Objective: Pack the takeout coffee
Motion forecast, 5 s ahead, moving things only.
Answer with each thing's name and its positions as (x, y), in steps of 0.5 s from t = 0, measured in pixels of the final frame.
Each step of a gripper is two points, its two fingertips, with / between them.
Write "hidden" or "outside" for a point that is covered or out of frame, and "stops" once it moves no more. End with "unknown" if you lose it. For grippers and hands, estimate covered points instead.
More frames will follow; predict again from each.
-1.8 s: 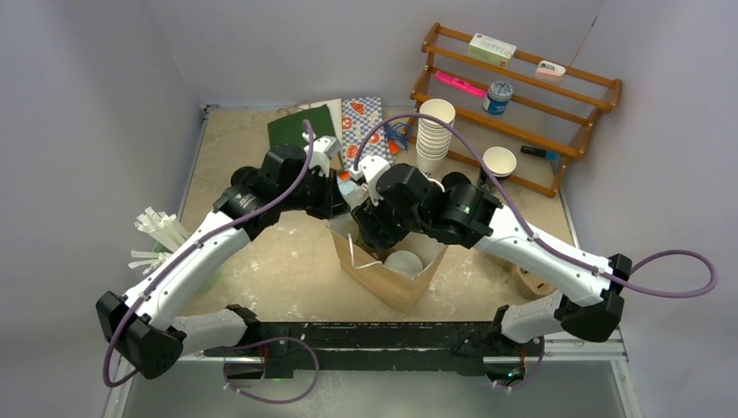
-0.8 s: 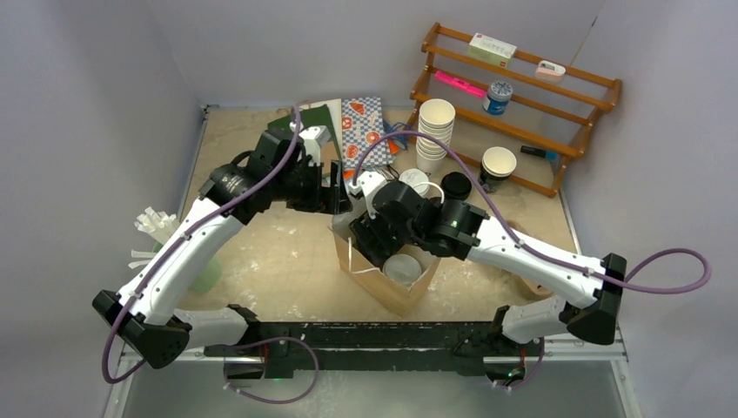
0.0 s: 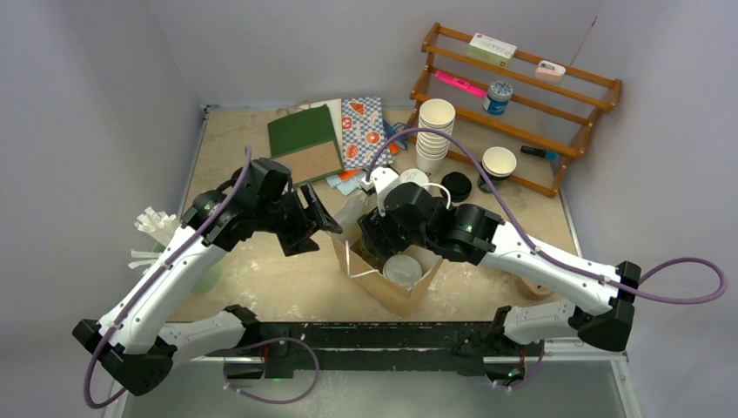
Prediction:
robot's left gripper: (320, 246)/(341, 230) (341, 232)/(342, 232) (350, 230)/(351, 230) (349, 231)/(351, 231) (346, 234)/(347, 233) (344, 235)/(345, 235) (344, 235)/(345, 235) (344, 235)/(345, 235) (344, 235)/(345, 235) (344, 235)/(345, 235) (332, 233)/(343, 232)
robot's right gripper: (370, 241)/(393, 221) (368, 242)/(391, 222) (366, 240)/(389, 219) (366, 245)/(388, 225) (370, 252)/(391, 231) (368, 250)/(388, 229) (368, 249)/(388, 228) (370, 248)/(389, 227) (370, 249)/(389, 228) (373, 252)/(393, 230) (370, 257)/(388, 234)

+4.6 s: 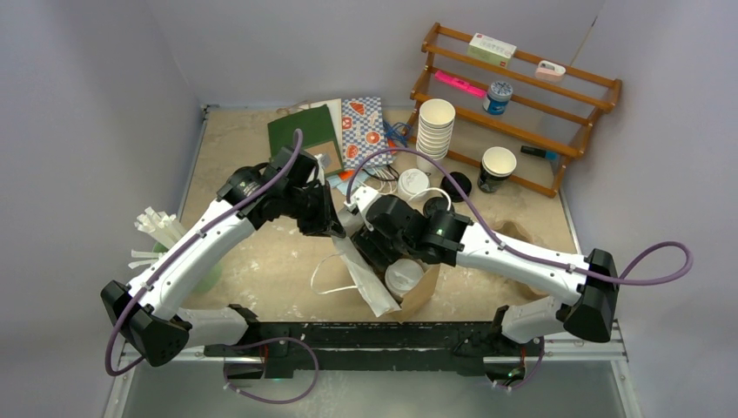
coffee cup with white lid: (404, 277) (405, 278) (402, 277) (400, 277) (401, 277) (402, 276) (403, 276) (405, 274) (406, 273) (406, 272) (397, 261)
robot's left gripper: (344, 235)/(345, 235) (330, 231)/(342, 229) (327, 219)/(341, 217) (321, 215)/(334, 214) (324, 216)/(336, 215) (327, 215)/(338, 214) (327, 216)/(339, 215) (327, 219)/(339, 218) (327, 219)/(341, 217) (335, 202)/(357, 202) (363, 196)/(365, 197)
robot's right gripper: (373, 253)/(392, 230) (370, 257)/(388, 235) (368, 259)/(386, 236) (364, 258)/(381, 236) (363, 256)/(381, 235) (364, 255)/(383, 235) (367, 258)/(391, 233) (369, 255)/(393, 229) (357, 227)/(380, 201) (366, 196)/(392, 173) (405, 181)/(432, 166)

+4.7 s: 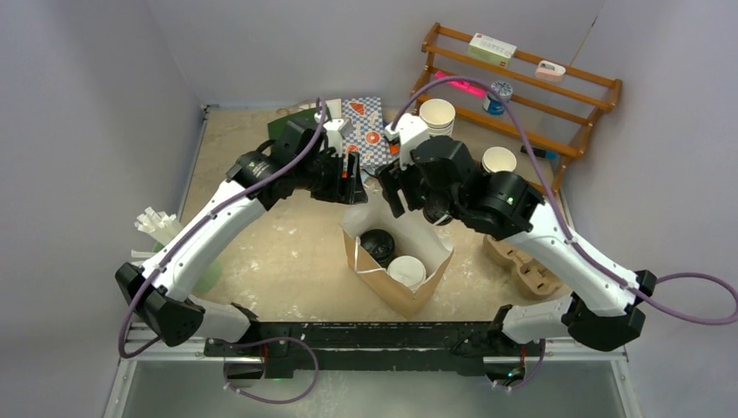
brown paper bag: (398, 256) (380, 237) (362, 218) (347, 202) stops
coffee cup with white lid: (406, 272) (391, 253) (377, 233) (364, 217) stops
coffee cup with black lid: (377, 246) (362, 230) (346, 214) (333, 201) stops
white wrapped straw: (168, 234) hidden hidden hidden hidden hidden hidden hidden (125, 95) (254, 117) (288, 107)
robot's left gripper: (347, 195)/(367, 199) (360, 184)/(361, 184) (311, 154)/(328, 158) (196, 146)/(228, 135) (140, 197)/(154, 185) (139, 220)/(149, 208) (144, 219)/(145, 218) (94, 174)/(94, 172) (76, 73)/(77, 71) (244, 78)/(245, 77) (263, 71)/(263, 70)
robot's right gripper: (385, 191)/(412, 172) (403, 175)/(429, 161) (396, 169)/(424, 153) (385, 167)/(412, 151) (362, 177)/(386, 162) (361, 178)/(385, 163) (362, 179)/(386, 164) (361, 180)/(384, 164) (363, 178)/(385, 164) (412, 148)/(439, 143) (430, 153)/(456, 152)

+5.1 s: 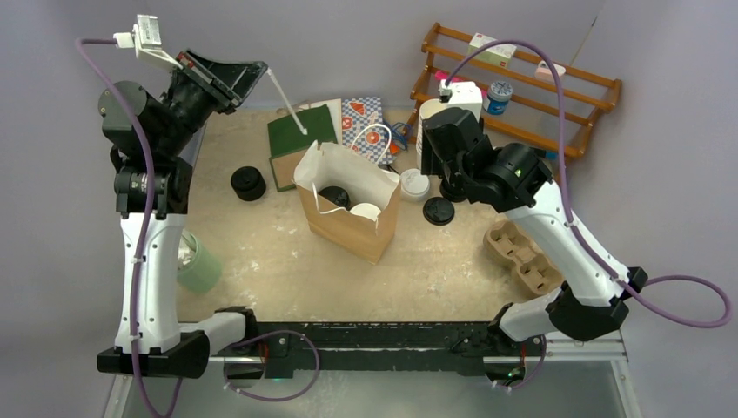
white wrapped straw: (286, 100) (330, 119) (361, 143) (344, 185) stops
robot's left gripper: (263, 62)/(263, 62) (309, 92)/(309, 92) (355, 116)/(361, 115) (240, 147)/(265, 132) (154, 211)/(170, 196) (152, 208)/(158, 203) (165, 208)/(174, 201) (171, 218)/(182, 209) (166, 215)/(183, 201) (171, 219)/(182, 211) (167, 217)/(175, 211)
robot's right gripper: (431, 153)/(457, 151) (432, 154)/(457, 153) (432, 153)/(458, 152) (431, 153)/(457, 152) (416, 153)/(442, 149) (403, 157)/(428, 152) (404, 158)/(429, 153) (404, 160)/(429, 155) (403, 164)/(429, 158) stops

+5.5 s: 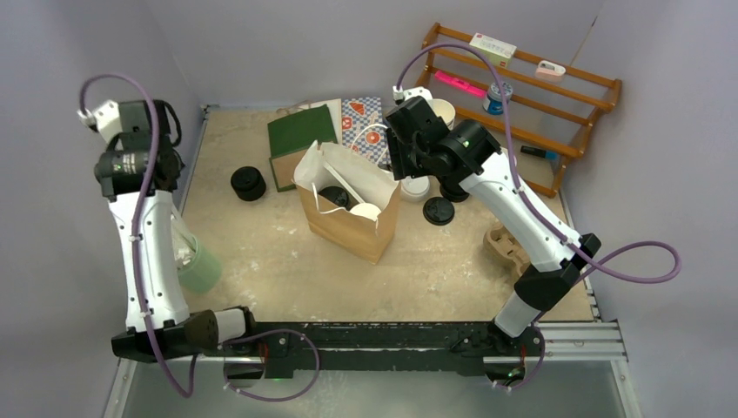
brown paper bag: (347, 202) (347, 202) (347, 202) (347, 202) (347, 202) (347, 202) (347, 202) (347, 202) (350, 201) (358, 198) (368, 196)
coffee cup with black lid: (333, 201) (333, 201) (333, 201) (333, 201) (333, 201) (333, 201) (333, 201) (333, 201) (337, 199) (347, 194) (356, 192)
white wrapped straw: (344, 185) (344, 185) (344, 185) (344, 185) (344, 185) (344, 185) (344, 185) (344, 185) (347, 184) (357, 183) (371, 182)
white wrapped straw: (175, 216) (217, 114) (281, 84) (319, 126) (339, 160) (346, 179) (340, 191) (340, 191) (343, 189) (354, 186) (368, 185)
robot's left gripper: (155, 180)/(157, 179) (181, 102)/(183, 101) (237, 66)/(238, 66) (266, 105)/(266, 104) (308, 143)/(308, 143) (325, 144)/(341, 135) (287, 151)/(307, 139) (293, 201)/(305, 187) (333, 193)/(340, 183) (342, 158)/(343, 157) (355, 147)/(358, 144)
robot's right gripper: (402, 166)/(427, 160) (403, 167)/(428, 161) (415, 140)/(442, 134) (421, 137)/(449, 133) (417, 134)/(444, 129) (390, 140)/(420, 132) (378, 140)/(399, 136) (378, 142)/(390, 140) (378, 143)/(384, 142) (384, 134)/(384, 134) (401, 152)/(409, 150)

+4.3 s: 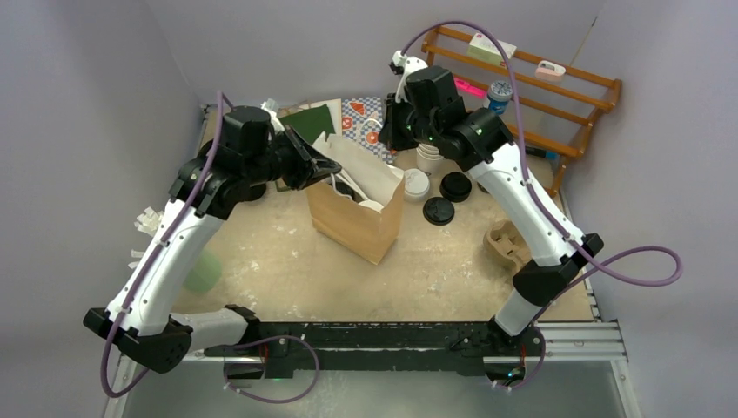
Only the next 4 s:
brown paper bag: (355, 199) (364, 196) (374, 194) stops
coffee cup with black lid: (344, 195) (353, 193) (362, 190) (368, 188) stops
white wrapped straw: (353, 184) (366, 182) (380, 181) (389, 180) stops
white wrapped straw: (349, 186) (363, 185) (378, 184) (386, 184) stops
robot's left gripper: (339, 167)/(340, 166) (354, 148)/(355, 147) (339, 134)/(359, 120) (249, 165)/(282, 154) (251, 199)/(286, 194) (240, 208)/(274, 203) (235, 202)/(268, 199) (231, 196)/(265, 195) (252, 200)/(282, 205)
robot's right gripper: (381, 135)/(381, 135) (399, 146)/(399, 146) (403, 152)/(439, 147) (461, 183)/(502, 182) (455, 206)/(488, 208) (465, 202)/(494, 207) (470, 194)/(499, 197) stops

